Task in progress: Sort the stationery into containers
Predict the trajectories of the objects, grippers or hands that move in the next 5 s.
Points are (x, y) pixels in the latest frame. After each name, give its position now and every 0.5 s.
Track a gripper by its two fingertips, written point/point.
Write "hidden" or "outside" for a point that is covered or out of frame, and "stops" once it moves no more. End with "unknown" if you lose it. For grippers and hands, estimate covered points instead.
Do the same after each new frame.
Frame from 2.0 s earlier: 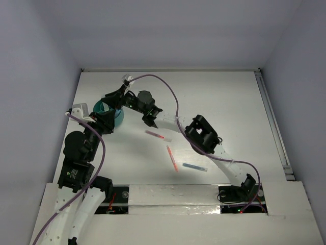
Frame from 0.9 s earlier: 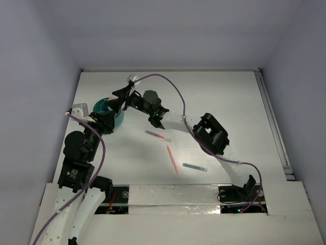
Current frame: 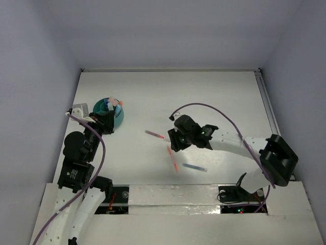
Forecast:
orange pen: (173, 159) (156, 166) (137, 175) (127, 180) (136, 173) (139, 171) (138, 153) (115, 118) (98, 106) (97, 105) (98, 110)
left gripper: (113, 110)/(115, 112) (114, 111)/(116, 112) (115, 111)/(117, 112) (113, 110)/(115, 112) (110, 107)/(112, 108) (107, 110)/(109, 112) (105, 112)/(107, 113) stops
right gripper: (169, 132)/(174, 151) (164, 135)/(172, 152) (157, 139)/(166, 156) (127, 153)/(137, 170) (121, 156)/(133, 172) (129, 164)/(134, 169) (129, 147)/(132, 151) (109, 108)/(111, 111) (92, 97)/(94, 99) (90, 97)/(92, 99) (94, 101)/(96, 105)

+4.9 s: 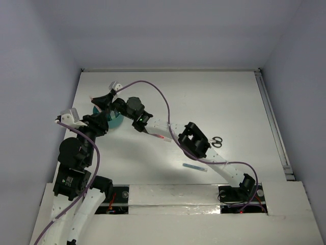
orange pen: (98, 109) (98, 114) stops
blue pen: (195, 167) (195, 167) (195, 167) (195, 167) (195, 167) hidden hidden (194, 167) hidden (171, 129) hidden
left gripper: (104, 111)/(106, 112) (105, 110)/(107, 112) (124, 110)/(125, 111) (176, 142)/(177, 146) (204, 154)/(199, 165) (210, 165)/(196, 175) (211, 165)/(196, 174) (212, 164)/(198, 172) (202, 164)/(198, 168) (177, 132)/(176, 135) (121, 99)/(124, 101)
right gripper: (92, 101)/(94, 103) (101, 103)/(105, 112) (132, 103)/(134, 108) (207, 111)/(208, 114) (227, 118)/(228, 121) (227, 119)/(228, 121) (222, 119)/(222, 121) (218, 119)/(219, 121) (220, 118)/(220, 121) (214, 118)/(215, 121) (196, 125)/(197, 128)

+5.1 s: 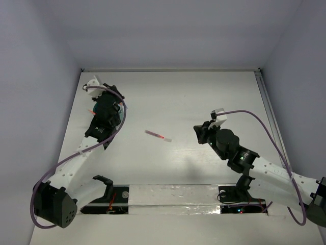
left gripper: (113, 94)/(116, 97) (101, 106)/(103, 107) (102, 108)/(104, 110) (101, 111)/(104, 113) (102, 114)/(106, 113) (103, 116)/(112, 109) (105, 115)/(114, 108) (98, 112)/(108, 110) (100, 114)/(108, 113) (103, 115)/(108, 116) (109, 112)/(113, 114)
right gripper: (194, 127)/(195, 129) (191, 128)/(192, 130) (190, 129)/(191, 131) (190, 130)/(191, 132) (189, 131)/(190, 133) (189, 131)/(190, 133) (189, 131)/(190, 133) (188, 132)/(189, 134) stops

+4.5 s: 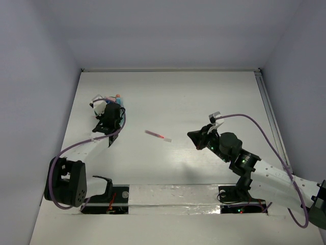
left gripper: (103, 115)/(107, 116) (109, 112)/(114, 114) (115, 109)/(120, 111) (145, 104)/(153, 106) (206, 130)/(204, 141) (224, 139)/(216, 150) (227, 146)/(215, 155) (229, 146)/(214, 156) (228, 144)/(214, 154) (227, 142)/(213, 152) (215, 143)/(211, 146)
right gripper: (187, 133)/(188, 135) (186, 133)/(187, 135) (186, 133)/(187, 135) (201, 125)/(201, 128) (232, 116)/(233, 119) (235, 117)/(235, 119) (231, 117)/(232, 119) (228, 117)/(228, 120) (225, 117)/(225, 120) stops

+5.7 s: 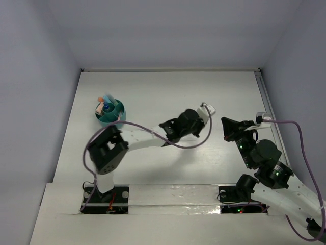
black-handled scissors: hidden (124, 93) (101, 100) (102, 102) (106, 106) (108, 113) (108, 118) stops
left gripper: (199, 133)/(198, 136) (127, 91)/(130, 92) (103, 96)/(107, 97) (103, 98)/(107, 99) (106, 101)/(110, 101) (103, 102)/(112, 99) (127, 103)/(138, 102) (151, 115)/(159, 121) (156, 124)/(164, 135) (165, 126)/(164, 139) (173, 126)/(161, 140)
right gripper: (222, 117)/(222, 120) (199, 124)/(200, 127) (194, 127)/(195, 129) (190, 127)/(191, 129) (186, 127)/(187, 130) (185, 127)/(186, 130) (187, 126)/(188, 129) (192, 124)/(193, 127) (194, 124)/(195, 126) stops

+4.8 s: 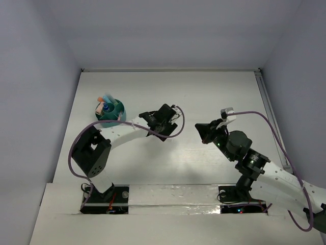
pink highlighter: hidden (155, 135) (155, 134) (156, 137) (156, 139) (154, 137) (150, 133) (148, 119) (150, 126) (152, 126) (153, 127)
clear highlighter cap: (168, 140) (168, 140) (168, 140) (168, 140) (168, 140) (168, 140) (168, 140) (168, 140) (168, 140) (168, 138) (170, 133)
left gripper: (175, 126)/(164, 140) (171, 126)/(158, 139) (172, 126)/(159, 139) (169, 128)/(158, 139) (166, 132)/(158, 144) (156, 137)/(155, 141) (152, 133)/(152, 137) (148, 122)/(150, 123) (150, 129)/(153, 131) stops
right gripper: (195, 124)/(196, 127) (195, 127)/(196, 129) (195, 127)/(196, 130) (193, 129)/(194, 131) (192, 130)/(193, 132) (191, 131)/(191, 133) (190, 132)/(190, 134) (177, 145)/(178, 147) (170, 142)/(171, 147) (170, 137)/(171, 140) (172, 132)/(173, 135)

